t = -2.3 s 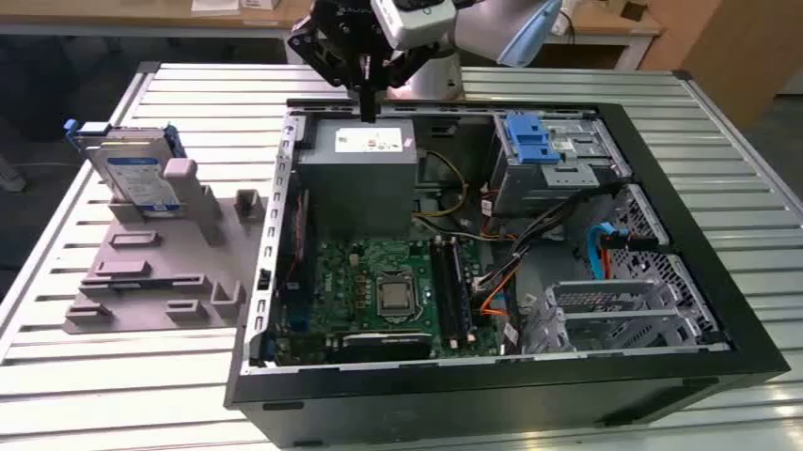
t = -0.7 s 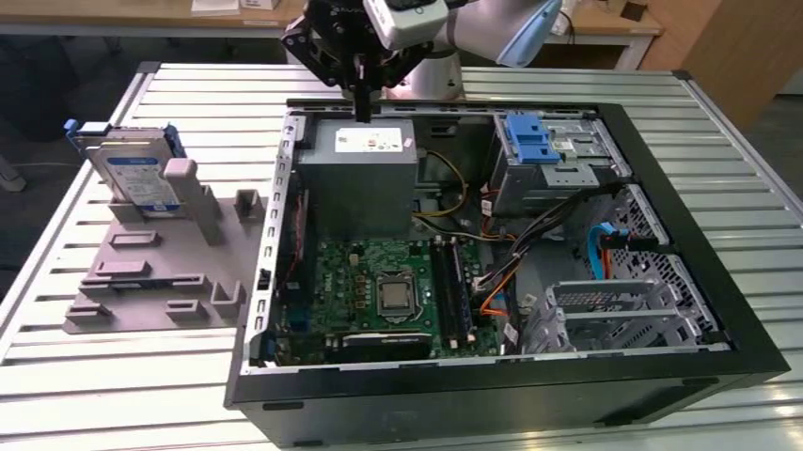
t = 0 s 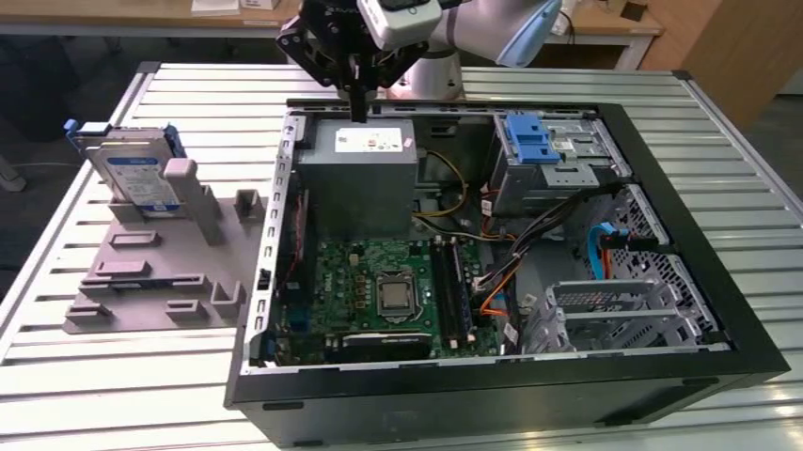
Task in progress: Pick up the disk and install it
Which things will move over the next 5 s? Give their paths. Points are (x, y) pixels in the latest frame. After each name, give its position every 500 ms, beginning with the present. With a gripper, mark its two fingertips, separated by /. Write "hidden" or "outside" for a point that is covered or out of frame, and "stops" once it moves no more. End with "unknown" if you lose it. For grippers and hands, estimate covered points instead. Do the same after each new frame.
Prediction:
black robot gripper: (355, 121)/(364, 121) (354, 121)/(362, 121) (351, 121)/(360, 121) (348, 121)/(357, 121) (345, 121)/(354, 121) (342, 120)/(351, 120) (338, 120)/(347, 120) stops

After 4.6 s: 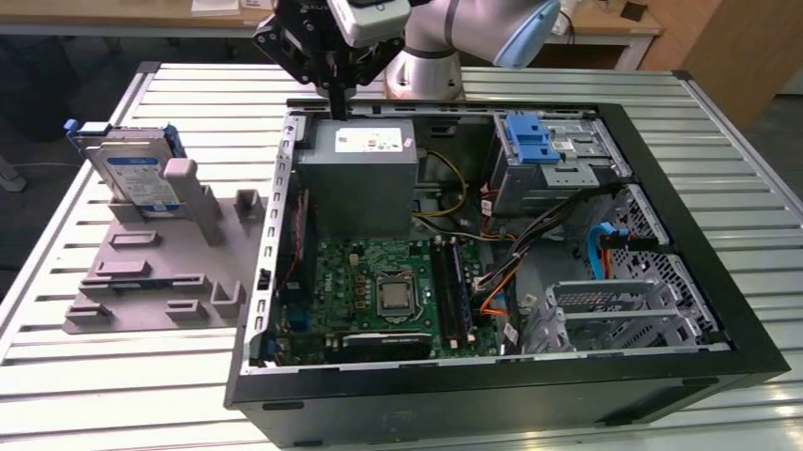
black robot gripper: (335, 120)/(344, 120) (331, 120)/(340, 120) (327, 119)/(336, 119) (323, 119)/(331, 119) (319, 119)/(327, 119) (312, 119)/(321, 119) (306, 119)/(315, 119) (300, 119)/(309, 119) (295, 119)/(304, 119) (291, 119)/(299, 119) (286, 119)/(295, 119)

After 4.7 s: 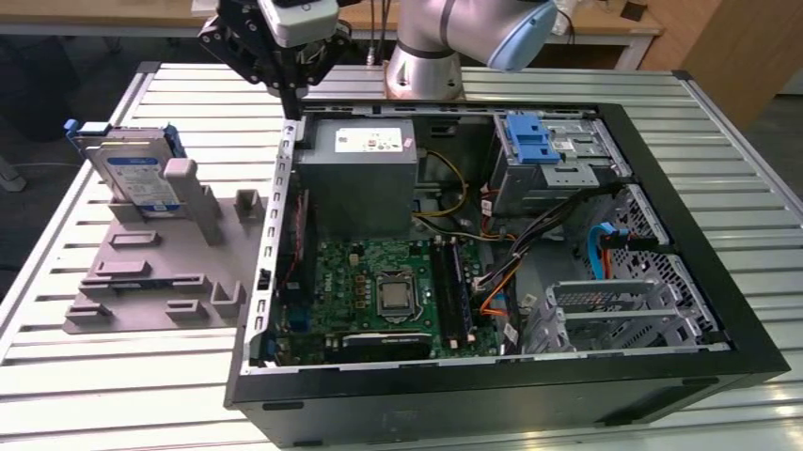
black robot gripper: (289, 119)/(297, 119) (285, 119)/(293, 119) (281, 119)/(289, 119) (277, 119)/(286, 119) (276, 119)/(285, 119) (275, 119)/(284, 119) (274, 119)/(283, 119) (273, 119)/(281, 119) (270, 119)/(279, 119) (266, 117)/(275, 117) (261, 115)/(270, 115)

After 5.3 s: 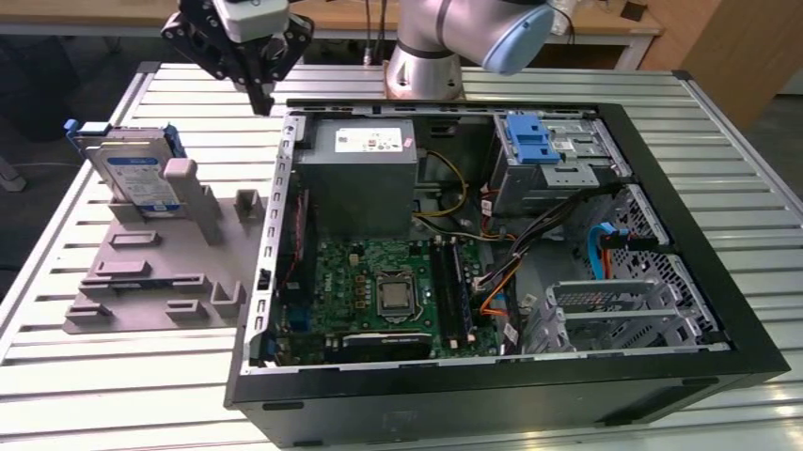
black robot gripper: (258, 114)/(267, 114) (244, 113)/(253, 113) (230, 111)/(239, 111) (216, 110)/(225, 110) (202, 110)/(211, 110) (186, 109)/(195, 109) (168, 108)/(177, 108) (156, 109)/(164, 109) (148, 109)/(157, 109) stops

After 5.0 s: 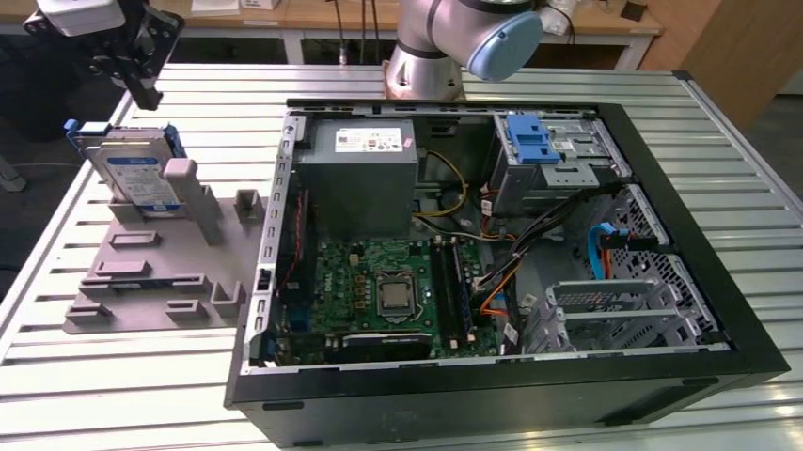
black robot gripper: (144, 109)/(153, 109) (143, 109)/(151, 109) (141, 109)/(150, 109) (140, 110)/(149, 110) (139, 110)/(148, 110) (137, 110)/(146, 110) (134, 110)/(143, 110) (125, 110)/(134, 110) (118, 110)/(127, 110) (112, 110)/(120, 110) (105, 110)/(114, 110)

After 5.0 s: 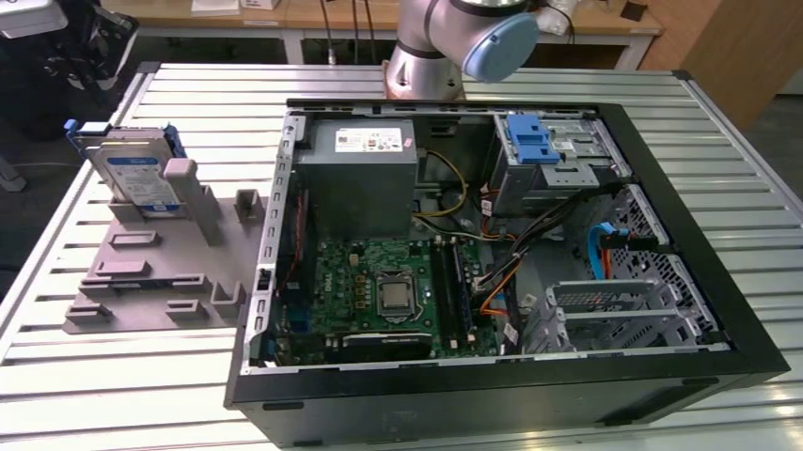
black robot gripper: (105, 110)/(114, 110) (96, 110)/(104, 110) (87, 110)/(96, 110) (79, 109)/(88, 109) (76, 109)/(84, 109) stops

